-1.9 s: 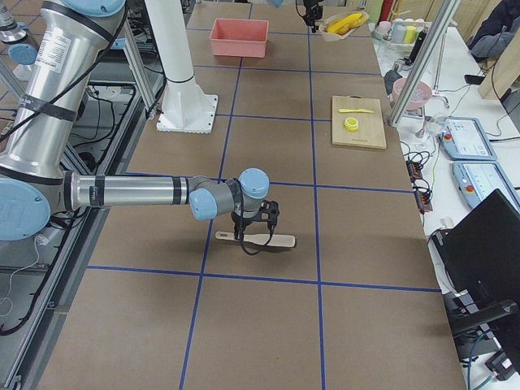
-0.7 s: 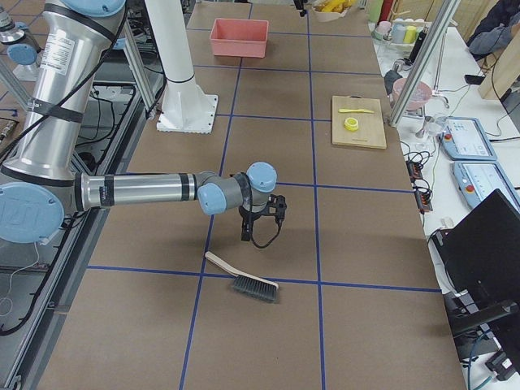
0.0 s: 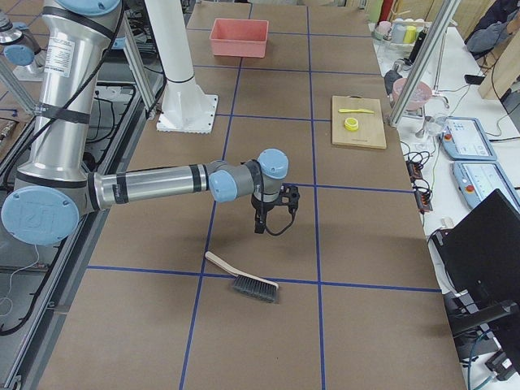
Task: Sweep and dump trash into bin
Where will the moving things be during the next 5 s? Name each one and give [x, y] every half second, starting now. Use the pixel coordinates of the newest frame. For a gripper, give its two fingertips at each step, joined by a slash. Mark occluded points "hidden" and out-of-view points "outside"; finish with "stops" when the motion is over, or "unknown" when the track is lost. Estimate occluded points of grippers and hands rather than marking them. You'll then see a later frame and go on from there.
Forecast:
robot's left gripper: [288, 0]/[287, 3] outside outside outside outside outside outside outside outside outside outside
robot's right gripper: [259, 208]/[258, 230] [272, 236]/[272, 261] [268, 255]/[265, 282] [269, 255]/[266, 283] [270, 255]/[266, 283] [271, 255]/[268, 283] [272, 259]/[269, 286] stops

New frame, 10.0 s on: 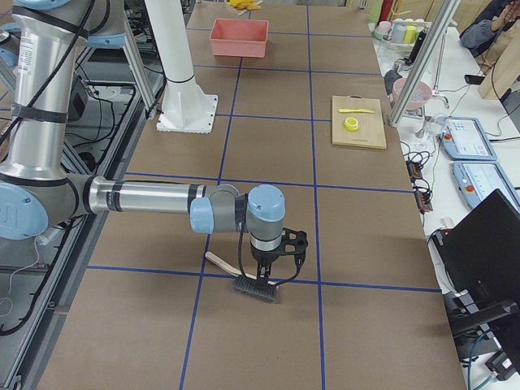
yellow toy corn cob: [240, 2] [243, 2] [242, 2] [241, 3] [242, 5] [242, 6] [242, 7] [241, 8] [238, 9] [236, 14] [237, 24]
tan toy ginger root: [252, 7] [255, 7] [252, 9] [248, 12] [249, 17] [249, 27] [249, 38] stops

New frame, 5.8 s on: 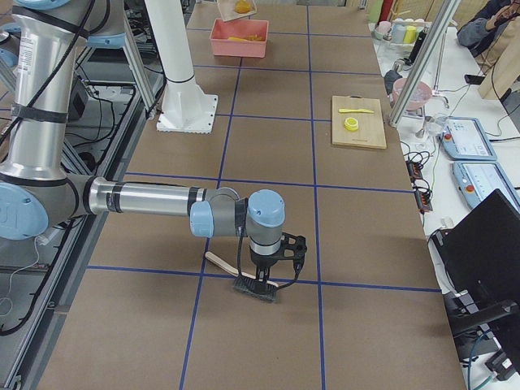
yellow-brown toy potato: [242, 7] [243, 10] [244, 12] [244, 13] [246, 19] [252, 32] [255, 38] stops

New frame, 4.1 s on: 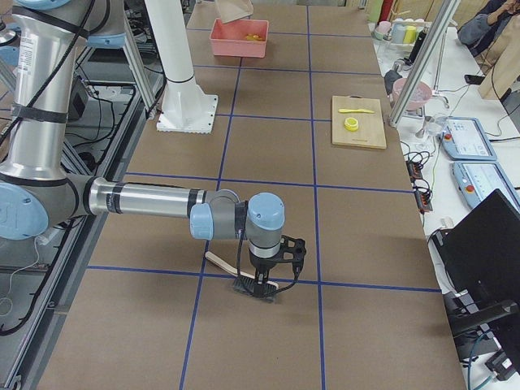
beige dustpan: [233, 7] [232, 6] [230, 5] [239, 4] [251, 4] [270, 3] [289, 3] [307, 2] [321, 3] [316, 14] [312, 26]
robot's left gripper: outside outside outside outside outside outside outside outside outside [293, 5]/[290, 8] [294, 16]/[290, 18]

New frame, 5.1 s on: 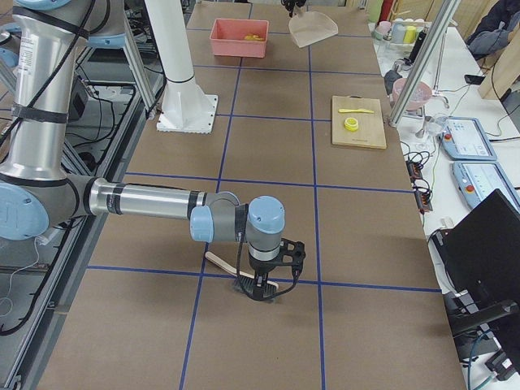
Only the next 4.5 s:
beige dustpan: [311, 28] [294, 42] [279, 57] [270, 69] [267, 77] [263, 85] [261, 89] stops
robot's left gripper: [294, 18]/[289, 19] [287, 32]/[281, 32] [277, 47]/[271, 47] [266, 62]/[260, 62] [264, 72]/[258, 72] [263, 74]/[258, 74] [266, 74]/[256, 74] [273, 65]/[257, 65] [287, 49]/[272, 51] [306, 28]/[294, 35]

